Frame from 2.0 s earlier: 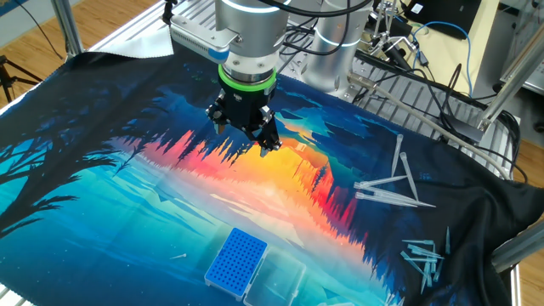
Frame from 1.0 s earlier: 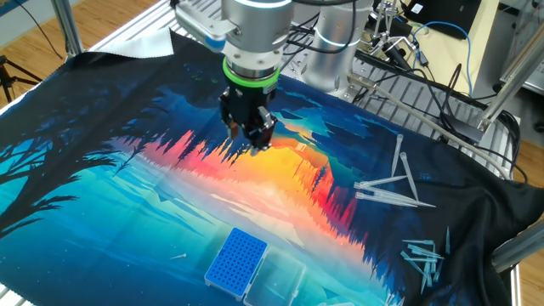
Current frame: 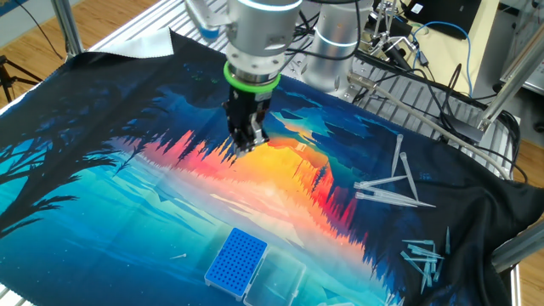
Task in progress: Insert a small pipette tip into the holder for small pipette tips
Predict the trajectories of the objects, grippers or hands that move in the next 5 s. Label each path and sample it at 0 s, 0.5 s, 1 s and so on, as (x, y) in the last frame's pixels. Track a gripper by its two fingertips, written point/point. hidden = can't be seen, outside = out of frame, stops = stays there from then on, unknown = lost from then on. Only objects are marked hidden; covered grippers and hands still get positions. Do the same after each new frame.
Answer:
gripper: (241, 154)/(241, 154) (230, 170)/(230, 170) (217, 185)/(217, 185) (205, 200)/(205, 200) (200, 205)/(200, 205) (200, 206)/(200, 206) (201, 204)/(201, 204) (202, 208)/(199, 202) (203, 209)/(199, 201) (204, 213)/(196, 199) (199, 220)/(192, 203)

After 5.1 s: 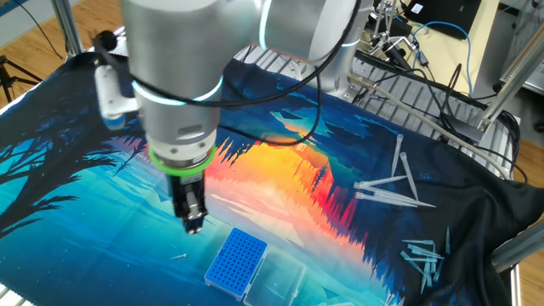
gripper: (192, 229)/(186, 211) (188, 237)/(183, 220) (189, 238)/(183, 220) (189, 240)/(182, 222) (188, 243)/(181, 226) (188, 245)/(180, 228) (189, 245)/(178, 229) (190, 246)/(176, 232) (189, 246)/(177, 230) (185, 247)/(179, 229) (182, 251)/(181, 233)

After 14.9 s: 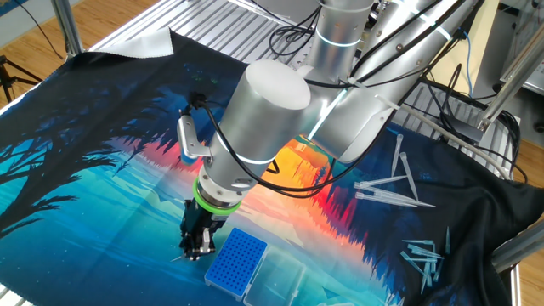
small clear pipette tip: (178, 258) (177, 256) (177, 256) (178, 255) (180, 253) (188, 249) (198, 247) (207, 246) (218, 241) (229, 238) (234, 240)
gripper: (184, 257)/(183, 249) (184, 256)/(183, 251) (184, 254)/(184, 252) (184, 253)/(184, 252) (186, 252)/(186, 250) (193, 247)/(193, 246) (203, 246)/(203, 244) (212, 244)/(211, 242) (223, 240)/(223, 239) (236, 237)/(235, 235) (241, 239)/(241, 237)

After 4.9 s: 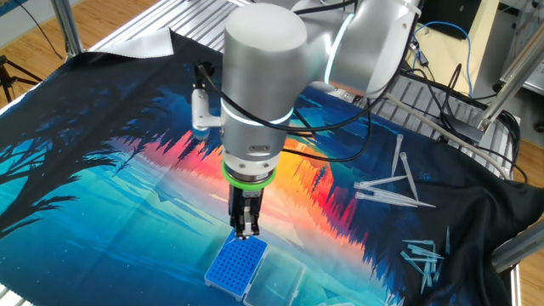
small clear pipette tip: (234, 239) (234, 242) (235, 245) (236, 246) (237, 246) (240, 247) (243, 250) (244, 252) stops
gripper: (240, 238)/(240, 236) (243, 240)/(243, 238) (244, 242)/(243, 241) (244, 243)/(243, 242) (245, 243)/(244, 242) (246, 243)/(246, 241) (248, 242)/(247, 241) (249, 241)/(248, 240) stops

